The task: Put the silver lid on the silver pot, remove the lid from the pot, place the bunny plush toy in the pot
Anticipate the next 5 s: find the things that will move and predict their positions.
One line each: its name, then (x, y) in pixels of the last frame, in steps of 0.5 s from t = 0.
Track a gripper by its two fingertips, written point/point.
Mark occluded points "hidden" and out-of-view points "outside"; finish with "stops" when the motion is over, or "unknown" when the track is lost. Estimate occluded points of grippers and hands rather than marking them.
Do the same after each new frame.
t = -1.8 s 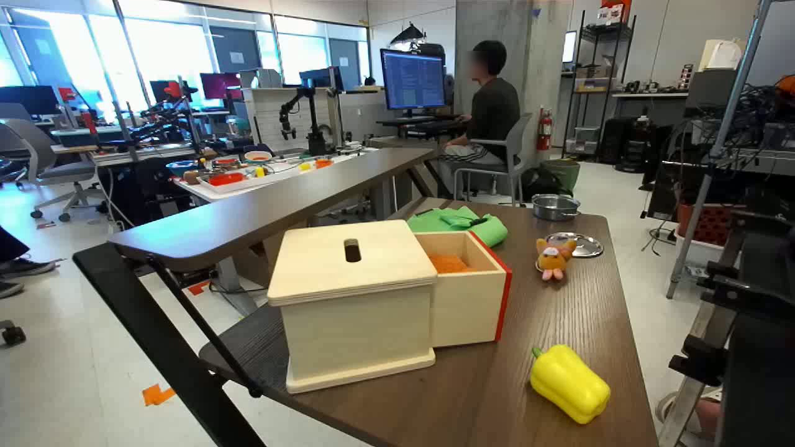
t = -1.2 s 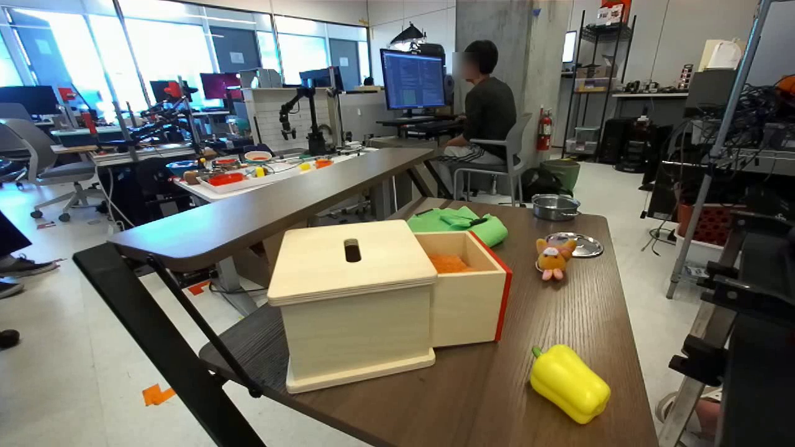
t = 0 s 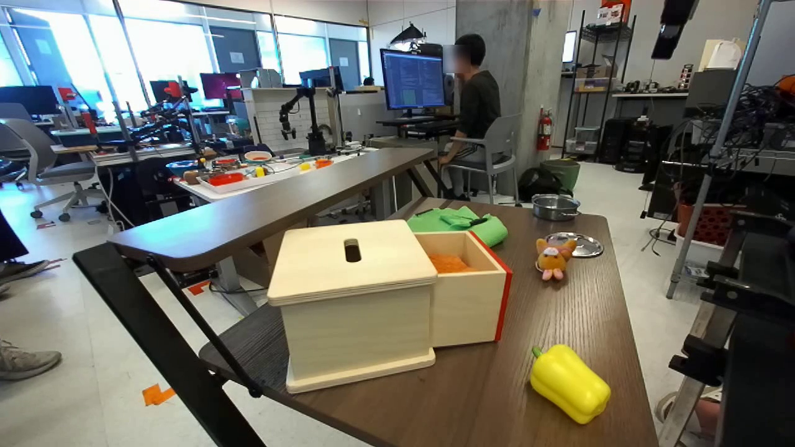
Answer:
silver lid: (574, 245) (574, 245) (574, 245) (574, 245) (574, 245) (574, 245) (572, 234) (569, 213) (566, 192) (575, 180) (571, 187)
gripper: (666, 49)/(660, 60) (647, 131)/(634, 142) (635, 183)/(619, 196) (610, 211)/(594, 226) (593, 222)/(576, 238) (582, 235)/(571, 246) (576, 239)/(572, 243) (569, 229)/(566, 233) (562, 190)/(559, 192) (581, 178)/(577, 180) (576, 183)/(572, 185)

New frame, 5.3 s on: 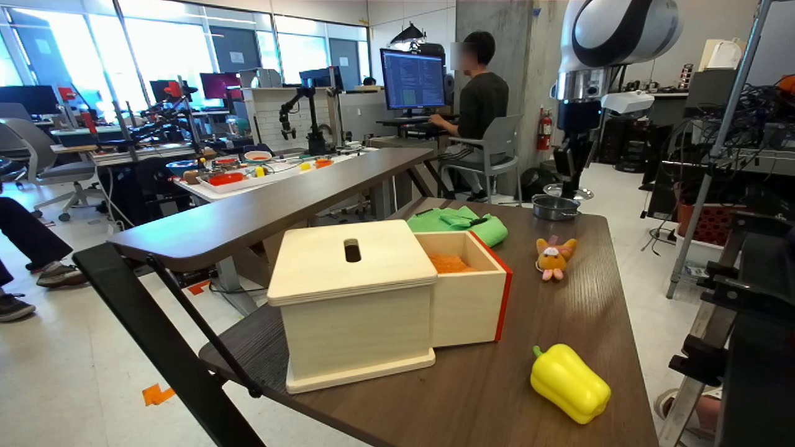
silver lid: (568, 191) (565, 194) (559, 196) stops
gripper: (572, 190)/(569, 192) (569, 191)/(565, 193) (563, 192)/(559, 194) (559, 197)/(555, 199) (560, 195)/(551, 200) (565, 181)/(547, 190) (561, 162)/(542, 169) (568, 174)/(550, 182) (570, 188)/(555, 196) (566, 194)/(556, 200) (562, 196)/(555, 200)

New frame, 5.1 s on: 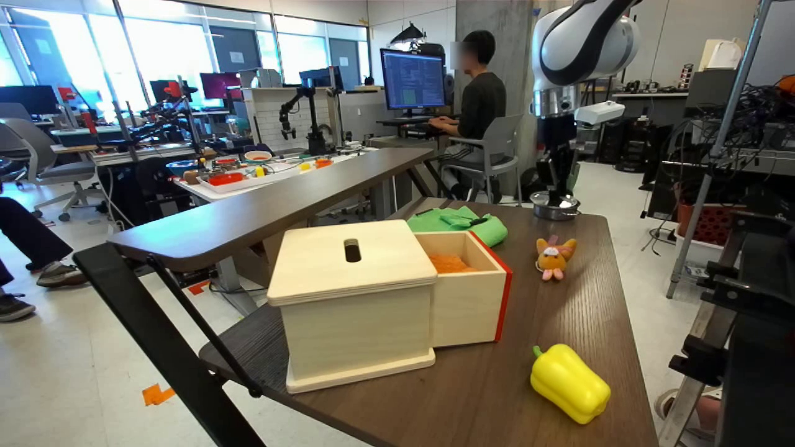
silver lid: (554, 200) (554, 197) (547, 185) (551, 199) (567, 222) (576, 240) stops
gripper: (561, 196)/(555, 199) (560, 194)/(556, 197) (551, 182)/(548, 184) (556, 193)/(554, 196) (573, 218)/(572, 221) (583, 236)/(581, 240) (575, 219)/(571, 233) (553, 200)/(547, 215) (545, 211)/(544, 227) (554, 228)/(557, 245) (562, 256)/(565, 270)

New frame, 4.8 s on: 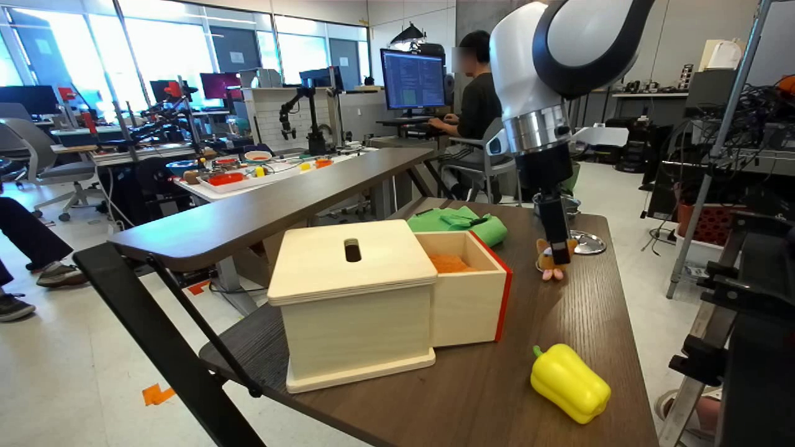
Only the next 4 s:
orange bunny plush toy: (554, 258) (552, 252) (547, 201) (564, 176) (573, 175) (572, 186) (567, 191) (563, 197) (559, 202)
gripper: (559, 245)/(563, 263) (556, 253)/(557, 261) (546, 204)/(546, 207) (567, 177)/(566, 180) (577, 177)/(575, 179) (578, 186)/(575, 189) (573, 193)/(570, 196) (567, 194)/(564, 197) (569, 190)/(557, 201)

